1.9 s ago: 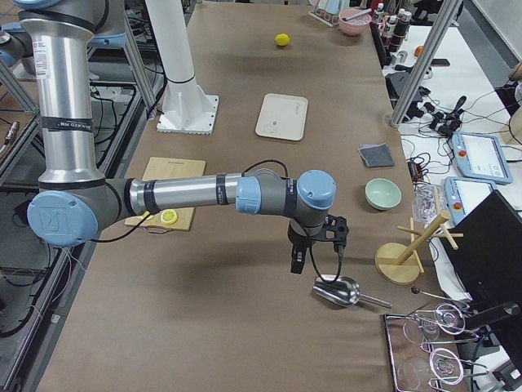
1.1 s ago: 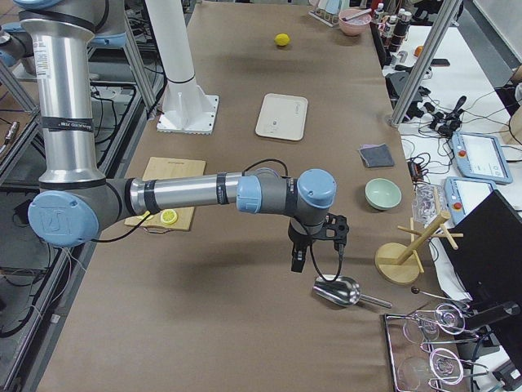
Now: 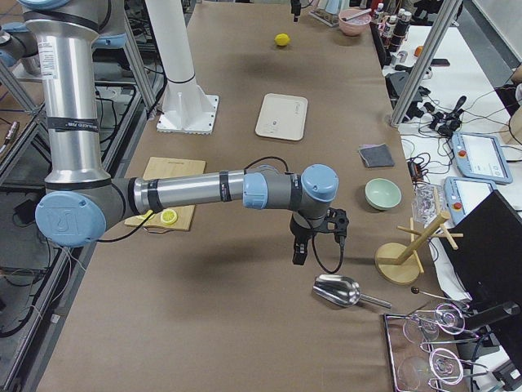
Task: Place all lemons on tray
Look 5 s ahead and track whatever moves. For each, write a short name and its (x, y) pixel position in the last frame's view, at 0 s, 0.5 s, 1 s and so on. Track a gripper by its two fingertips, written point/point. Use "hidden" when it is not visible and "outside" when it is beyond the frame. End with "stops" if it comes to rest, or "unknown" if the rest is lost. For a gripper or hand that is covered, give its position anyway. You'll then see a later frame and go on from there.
yellow lemon: (281, 40) (281, 40) (281, 40) (281, 40) (281, 40) (281, 40) (281, 40) (283, 39) (292, 32) (302, 26) (311, 24)
robot's left gripper: (292, 13)/(294, 20) (290, 18)/(292, 26) (287, 22)/(289, 30) (286, 28)/(288, 35) (285, 32)/(287, 39) (284, 35)/(286, 42) (284, 38)/(286, 43) (284, 39)/(286, 44) (290, 34)/(291, 39) (304, 24)/(306, 29) (317, 18)/(319, 24)
robot's right gripper: (297, 235)/(296, 262) (303, 224)/(301, 249) (306, 213)/(305, 237) (308, 201)/(306, 224) (303, 186)/(303, 206) (293, 172)/(295, 191) (284, 169)/(287, 187) (282, 173)/(286, 190) (285, 176)/(288, 192) (285, 179)/(288, 192) (286, 181)/(288, 191)

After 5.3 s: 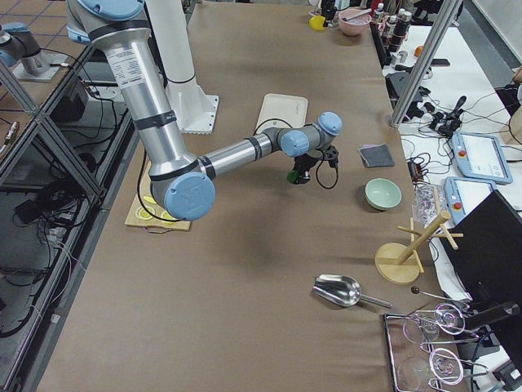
yellow lemon: (317, 23) (309, 46) (301, 67) (292, 88) hidden hidden hidden hidden hidden (286, 98) (286, 98)
green lime: (294, 177) (298, 154) (296, 140) (294, 127) (290, 125) (287, 124) stops
robot's left gripper: (320, 20)/(323, 26) (312, 42)/(315, 48) (301, 67)/(305, 74) (293, 86)/(297, 94) (288, 93)/(291, 101) (288, 94)/(291, 101) (290, 87)/(294, 98) (301, 66)/(306, 77) (302, 44)/(305, 54) (302, 27)/(303, 37) (297, 13)/(297, 22)
robot's right gripper: (292, 174)/(294, 185) (296, 152)/(298, 162) (296, 131)/(298, 141) (291, 123)/(294, 133) (287, 121)/(291, 130) (283, 119)/(287, 128) (279, 118)/(285, 130) (290, 115)/(298, 131) (312, 126)/(317, 144) (317, 150)/(321, 170) (299, 174)/(302, 196)

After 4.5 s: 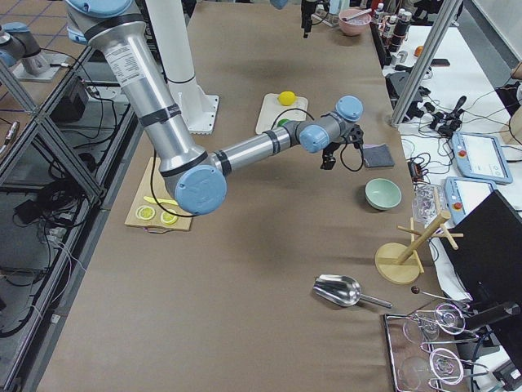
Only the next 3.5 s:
robot's left gripper: (302, 27)/(303, 37) (297, 13)/(297, 22) (293, 5)/(293, 13) outside/(291, 3) outside stops
robot's right gripper: (317, 150)/(321, 170) (299, 174)/(302, 196) (296, 210)/(297, 234) (293, 237)/(290, 262) (291, 241)/(288, 267) stops

